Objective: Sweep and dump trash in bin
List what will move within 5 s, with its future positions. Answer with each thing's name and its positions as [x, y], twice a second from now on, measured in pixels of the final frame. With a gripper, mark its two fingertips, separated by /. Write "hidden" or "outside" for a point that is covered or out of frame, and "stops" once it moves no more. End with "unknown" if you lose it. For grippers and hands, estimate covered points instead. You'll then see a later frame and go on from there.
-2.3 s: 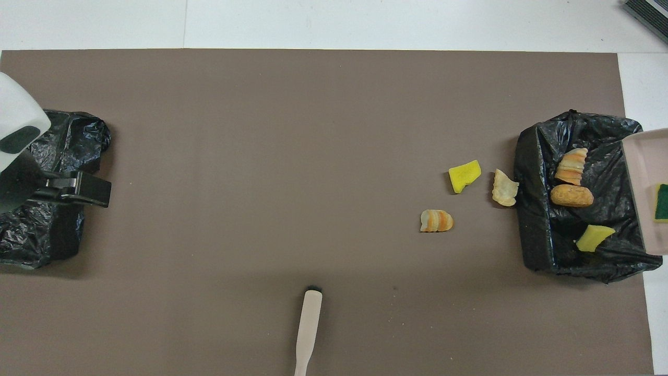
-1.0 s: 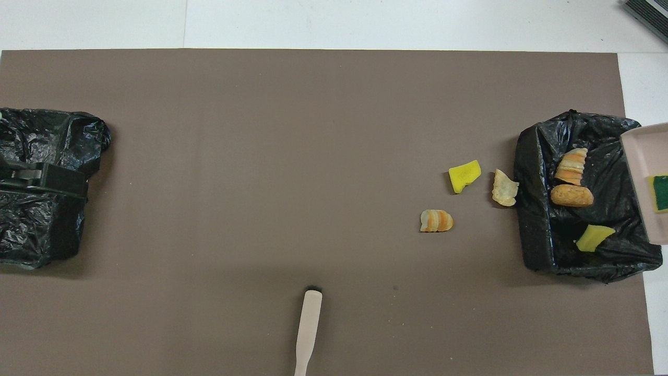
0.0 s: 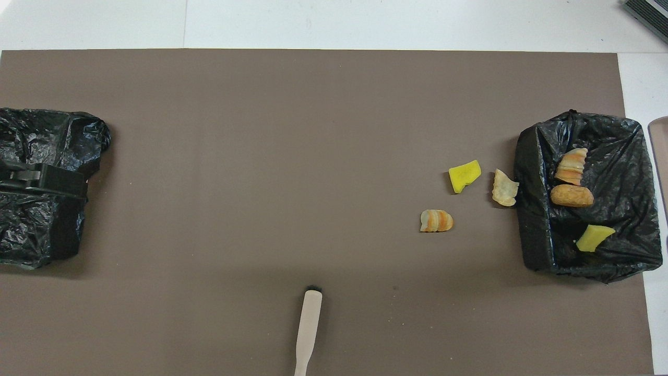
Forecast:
beige dustpan: [667, 180] [667, 175] [667, 172] [625, 176] [550, 162] [457, 162] [374, 166] [330, 168] [324, 167] stops
robot's left gripper: [80, 189]/[14, 186] [81, 189]/[15, 186] [82, 190]/[17, 186] [81, 189]/[15, 186] [78, 189]/[12, 186] [76, 189]/[10, 186] [76, 189]/[10, 186] [75, 189]/[9, 186] [77, 189]/[11, 186] [79, 189]/[14, 187] [130, 190]/[69, 185]
robot's right gripper: outside outside outside outside [625, 200]/[614, 213] [500, 218]/[486, 223] [390, 222]/[375, 222] [332, 215]/[319, 215] [340, 203]/[308, 203] [351, 214]/[309, 214] [363, 273]/[318, 270]

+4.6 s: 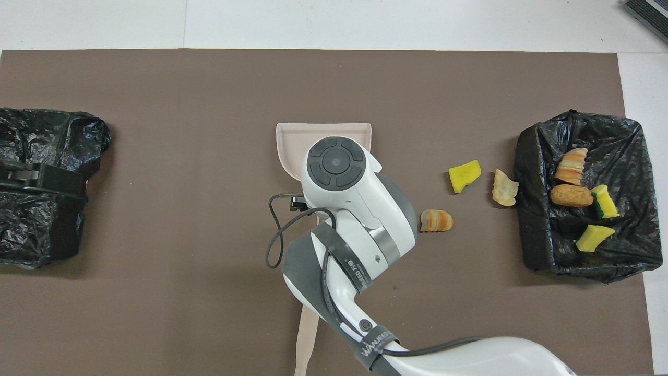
beige hand brush: [306, 343] [306, 343] [306, 343] [306, 343] [306, 343] [306, 343] [307, 343] [313, 341] [329, 328] [370, 301] [428, 267]
robot's left gripper: [81, 190]/[16, 187] [138, 189]/[78, 184] [221, 183]/[168, 181] [280, 186]/[234, 186] [324, 203]/[282, 205] [330, 206]/[291, 209] [335, 209]/[296, 212] [335, 209]/[297, 212] [334, 212]/[307, 214] [328, 214]/[315, 214] [324, 215]/[311, 213]
robot's right gripper: [352, 220]/[309, 220] [363, 281]/[318, 277] [350, 334]/[305, 327] [346, 355]/[302, 344] outside/[288, 371] outside outside outside [336, 362]/[325, 360] [367, 340]/[355, 338] [432, 297]/[420, 295]

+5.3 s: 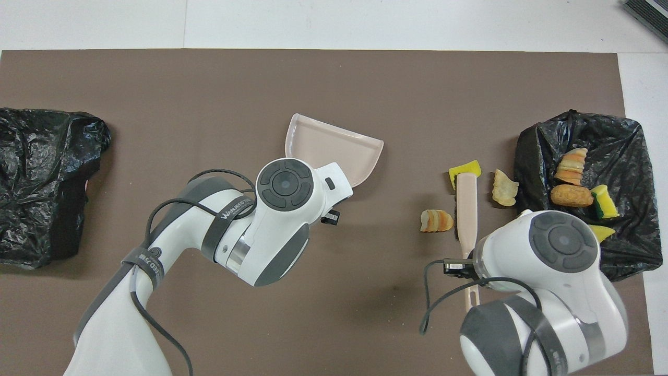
beige dustpan: [326, 167] [325, 170] [324, 185] [314, 195] [309, 205] stops
beige hand brush: [469, 242] [509, 218] [524, 207] [502, 208] [480, 212] [489, 209] [522, 202] [519, 202] [499, 204] [447, 213] [372, 221]
yellow sponge piece: [464, 175] [464, 175] [464, 175] [458, 178] [441, 184] [417, 192] [412, 193] [412, 193] [412, 193] [412, 193] [341, 202]
pale bread chunk: [505, 188] [505, 188] [504, 188] [501, 187] [498, 186] hidden [503, 187] [503, 186] [485, 189] [433, 198] [358, 207]
orange-striped croissant piece: [436, 220] [436, 220] [436, 220] [436, 220] [434, 221] [424, 224] [422, 225] [422, 225] [421, 225] [418, 227] hidden
robot's left gripper: [315, 214]/[302, 210] [296, 216]/[285, 208] [275, 216]/[269, 204] [259, 221]/[255, 208] [257, 227]/[253, 214] stops
robot's right gripper: [476, 272]/[464, 271] [520, 250]/[507, 250] [534, 243]/[522, 244] [512, 242]/[500, 242] [453, 248]/[442, 250] [482, 243]/[470, 244] [537, 235]/[525, 235] [532, 234]/[519, 235] [500, 240]/[489, 240] [438, 249]/[428, 249] [374, 258]/[364, 259]

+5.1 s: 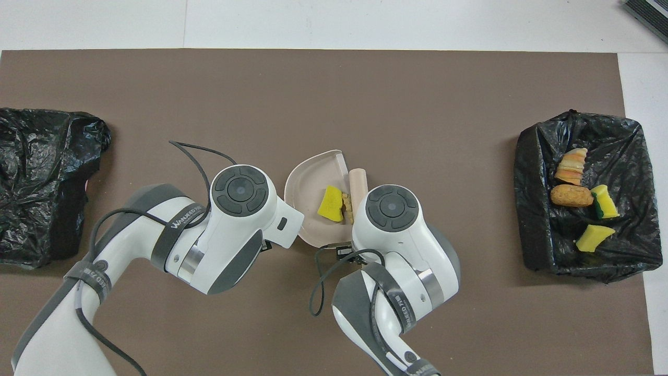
beige dustpan: [312, 206] [312, 206] [312, 206] [311, 207] [307, 213] [303, 223] [304, 227] [289, 220] [215, 181] [105, 162] [23, 163]
beige hand brush: [363, 222] [350, 236] [405, 257] [413, 265] [395, 265] [342, 250] [361, 260] [382, 271] [329, 302] [309, 314] [308, 315]
yellow sponge piece: [331, 204] [308, 209] [307, 208] [305, 209] [302, 213] [300, 220] [301, 221] [283, 212] [207, 173] [98, 156] [23, 150]
pale bread chunk: [349, 208] [328, 215] [328, 215] [326, 217] [319, 225] [309, 238] [306, 241] [287, 233] [213, 194] [106, 178] [31, 176]
orange-striped croissant piece: hidden hidden [396, 240] [396, 240] [378, 239] [333, 234] [332, 240] [316, 232] [245, 194] [142, 176] [54, 179]
robot's left gripper: [260, 227]/[256, 215] [260, 227]/[256, 215] [259, 227]/[256, 214] [255, 224]/[252, 211] [250, 232]/[247, 219] [249, 242]/[247, 229] [246, 240]/[245, 227] [211, 219]/[210, 206] [136, 187]/[135, 173] [22, 183]/[20, 167] outside
robot's right gripper: [369, 259]/[358, 260] [378, 277]/[366, 278] [418, 304]/[405, 301] [432, 325]/[421, 321] [395, 296]/[384, 293] [339, 287]/[328, 285] [372, 301]/[359, 299] [380, 318]/[367, 318] [326, 348]/[314, 350] [317, 352]/[301, 353] [347, 341]/[304, 342]

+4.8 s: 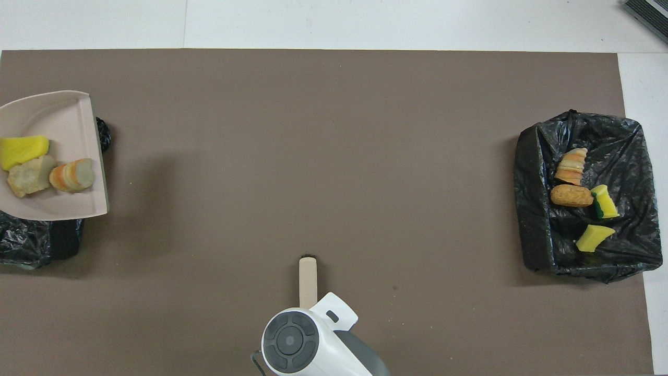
beige dustpan: [33, 160] [0, 170] [0, 167] hidden hidden hidden hidden hidden hidden hidden [52, 193]
yellow sponge piece: [23, 150] hidden hidden hidden hidden hidden [0, 187] [0, 186] [0, 186] [0, 186] hidden
pale bread chunk: [31, 176] hidden hidden hidden [0, 212] hidden hidden hidden hidden hidden hidden
orange-striped croissant piece: [72, 175] [13, 188] [0, 186] [12, 188] [20, 190] [22, 190] [22, 190] [22, 190] [22, 190] [22, 190] hidden
robot's right gripper: [339, 349]/[301, 351] [376, 313]/[328, 316] [424, 253]/[374, 260] [496, 207]/[450, 217] [563, 185]/[518, 197] [625, 180]/[578, 185] [657, 164]/[606, 173] [618, 174]/[563, 173] [617, 176]/[561, 174] [637, 188]/[579, 189] [638, 192]/[580, 194]

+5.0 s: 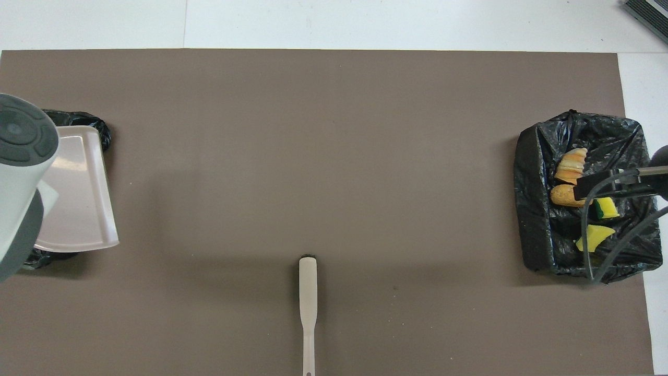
beige dustpan: [50, 193] [126, 200] [190, 188] [244, 168] [280, 158] [299, 149] [306, 148] [310, 146] stops
robot's left gripper: outside [28, 231]/[23, 212] [112, 238]/[102, 222] [196, 232]/[183, 222] [259, 222]/[245, 217] [296, 208]/[283, 207] [310, 201]/[296, 201] [318, 198]/[305, 198] [319, 195]/[306, 196] [319, 194]/[306, 195] [322, 186]/[302, 187]

